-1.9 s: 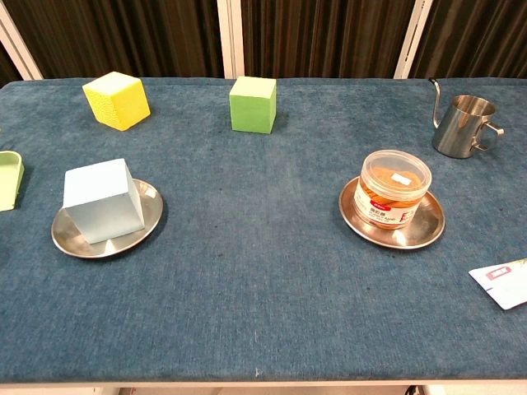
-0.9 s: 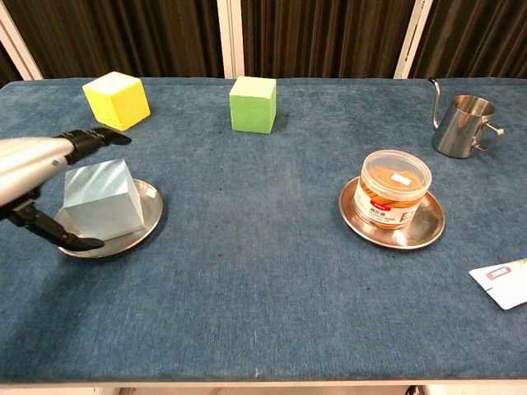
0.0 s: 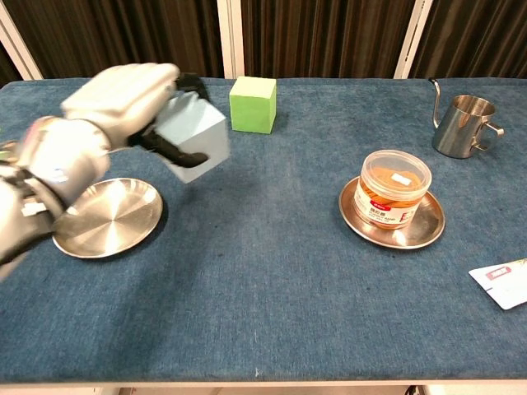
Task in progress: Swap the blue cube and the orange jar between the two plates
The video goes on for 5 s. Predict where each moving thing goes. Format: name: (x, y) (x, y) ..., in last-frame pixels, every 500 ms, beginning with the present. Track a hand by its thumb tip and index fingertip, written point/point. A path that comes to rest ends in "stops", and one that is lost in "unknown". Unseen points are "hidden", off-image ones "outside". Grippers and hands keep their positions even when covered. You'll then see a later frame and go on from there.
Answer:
light blue cube: (191, 137) (246, 151) (258, 146) (263, 144) (263, 144) (263, 144) (263, 144) (263, 144) (263, 144) (263, 144) (269, 137)
clear jar of orange rubber bands: (392, 189) (392, 189) (392, 189) (392, 189) (391, 177) (382, 159) (294, 201) (260, 217) (240, 227) stops
left robot hand: (207, 157)/(209, 101) (262, 169)/(267, 120) (245, 158)/(263, 70) (110, 154)/(131, 39) (2, 158)/(19, 31) outside outside outside outside outside outside
right robot hand: outside outside outside (417, 211)/(373, 130) (388, 205)/(349, 141) (371, 188)/(342, 143) (294, 223)/(255, 169) (288, 189)/(236, 109) (274, 162)/(223, 78) (261, 178)/(217, 110) (266, 168)/(236, 113)

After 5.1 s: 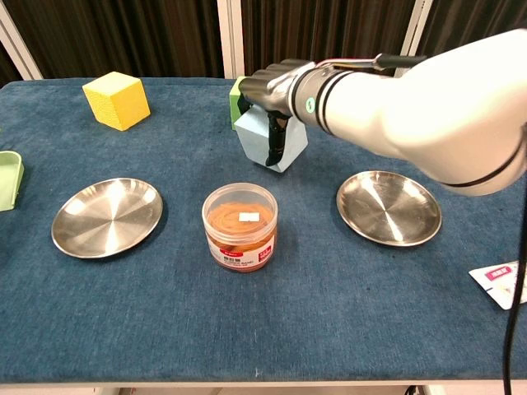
light blue cube: (271, 136) (375, 138) (419, 187) (399, 202) (388, 184) stops
clear jar of orange rubber bands: (240, 227) (240, 227) (240, 227) (240, 227) (240, 227) (240, 227) (240, 227) (226, 218) (124, 158) (100, 204) (110, 200)
left robot hand: outside outside outside outside outside (176, 309)/(238, 167) (241, 284)/(284, 175) (248, 249)/(262, 191) (147, 189)/(161, 130) (115, 235)/(146, 150) (44, 229)/(85, 110)
right robot hand: (268, 164)/(241, 112) (378, 172)/(343, 114) (422, 220)/(364, 142) (403, 242)/(352, 157) (412, 227)/(365, 141) outside outside outside outside outside outside

